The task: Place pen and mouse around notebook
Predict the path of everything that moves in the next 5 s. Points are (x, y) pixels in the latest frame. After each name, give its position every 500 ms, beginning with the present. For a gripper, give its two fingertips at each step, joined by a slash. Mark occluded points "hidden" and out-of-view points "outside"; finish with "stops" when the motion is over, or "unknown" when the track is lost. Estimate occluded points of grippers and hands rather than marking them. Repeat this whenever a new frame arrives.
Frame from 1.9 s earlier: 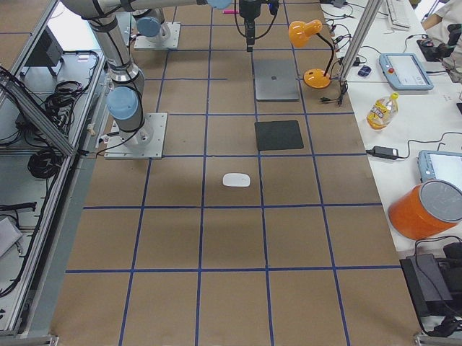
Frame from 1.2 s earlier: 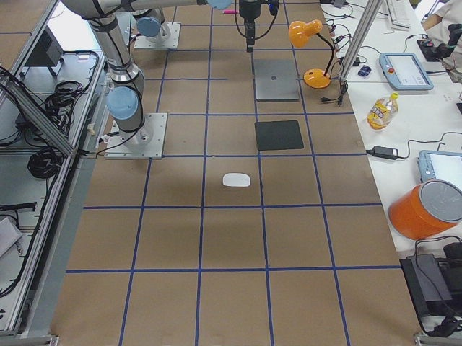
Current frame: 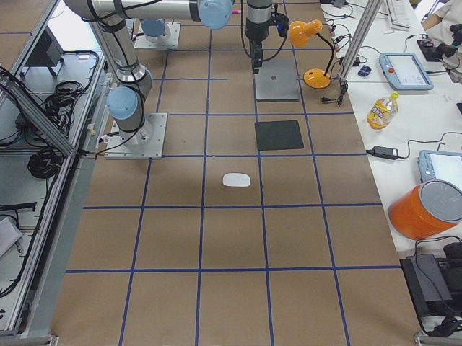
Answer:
white computer mouse: (236, 180) (236, 180) (236, 180) (236, 180) (236, 180) (236, 180) (236, 180) (236, 180) (236, 180) (245, 174) (254, 166)
right gripper: (256, 74)/(256, 68) (255, 108)/(255, 102) (255, 143)/(255, 136) (255, 177)/(255, 170) (248, 183)/(248, 173) (242, 188)/(242, 176) (237, 192)/(237, 179) (236, 191)/(236, 178) (236, 189)/(236, 178) (244, 183)/(245, 171) (253, 175)/(253, 164)

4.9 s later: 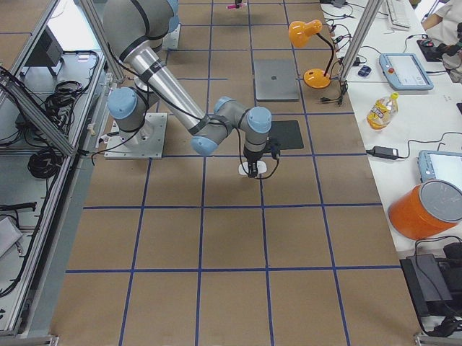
white computer mouse: (253, 168) (263, 153) (273, 139) (277, 132) stops
pink pen: (237, 6) (240, 14) (244, 22) (245, 33) (244, 47) (243, 60) hidden hidden (239, 78) stops
right gripper: (252, 177)/(252, 166) (262, 161)/(262, 151) (273, 146)/(273, 136) (278, 139)/(278, 129) (277, 140)/(277, 129) (277, 139)/(277, 129) (275, 123)/(275, 116) (268, 109)/(269, 102) (260, 96)/(263, 90) (253, 86)/(256, 80) (246, 77)/(249, 71)
left gripper: (238, 7)/(237, 4) (242, 15)/(240, 12) (246, 22)/(243, 20) (247, 33)/(244, 31) (246, 46)/(242, 45) (245, 59)/(241, 59) (242, 74)/(238, 74) (242, 75)/(237, 75) (243, 74)/(236, 74) (243, 67)/(236, 67) (244, 60)/(237, 60)

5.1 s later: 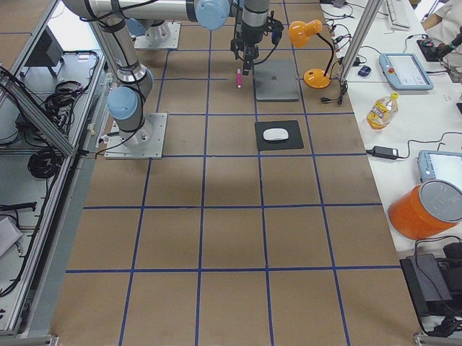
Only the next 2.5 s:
right gripper: (245, 75)/(248, 69) (246, 66)/(248, 61) (247, 60)/(249, 55) (249, 59)/(250, 55) stops

